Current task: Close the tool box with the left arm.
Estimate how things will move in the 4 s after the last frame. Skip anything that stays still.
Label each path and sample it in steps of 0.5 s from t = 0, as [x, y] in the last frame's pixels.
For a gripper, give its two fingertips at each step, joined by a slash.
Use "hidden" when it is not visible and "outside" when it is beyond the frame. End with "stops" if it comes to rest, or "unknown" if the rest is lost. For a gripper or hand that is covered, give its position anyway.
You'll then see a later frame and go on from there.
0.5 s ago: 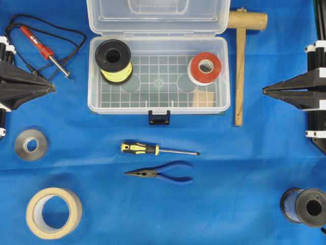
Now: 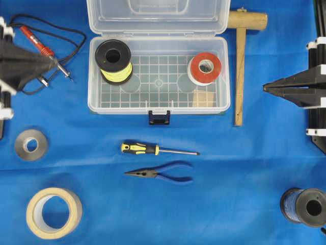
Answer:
clear plastic toolbox lid: [158, 6] [158, 6] [158, 6] [158, 6] [160, 8] [161, 13] [161, 35] [159, 64] [159, 64]
left gripper: [56, 61]/[56, 64] outside outside outside outside outside [110, 51]/[117, 80] [84, 95]/[82, 128] [45, 77]/[39, 115]
right gripper: [263, 86]/[263, 89] [261, 87]/[261, 90] [258, 88]/[258, 91] [255, 88]/[255, 91] [255, 87]/[255, 90] [254, 85]/[254, 88] [255, 82]/[255, 85] [258, 81]/[258, 84] [260, 81]/[260, 84]

